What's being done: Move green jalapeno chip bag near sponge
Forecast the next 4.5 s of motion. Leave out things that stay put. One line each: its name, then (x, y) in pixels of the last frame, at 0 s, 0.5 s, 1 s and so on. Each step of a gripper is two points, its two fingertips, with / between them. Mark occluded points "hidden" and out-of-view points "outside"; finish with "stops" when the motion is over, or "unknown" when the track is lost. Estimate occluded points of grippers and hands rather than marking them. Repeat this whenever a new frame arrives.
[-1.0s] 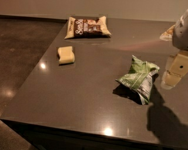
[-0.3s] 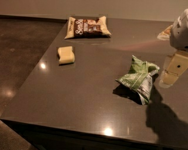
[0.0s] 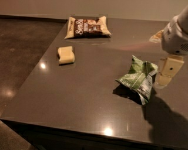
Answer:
green jalapeno chip bag: (139, 79) (139, 79) (139, 79) (137, 82) (135, 84) (129, 82) (111, 69) (96, 57) (87, 51) (84, 51)
robot gripper: (150, 40)/(157, 87) (141, 48)/(153, 90) (134, 55)/(148, 91) (131, 59)/(141, 82) (128, 63)/(134, 74) (120, 62)/(124, 65) (103, 50)/(106, 53) (88, 39)/(91, 42) (78, 33)/(81, 36) (75, 33)/(78, 36)

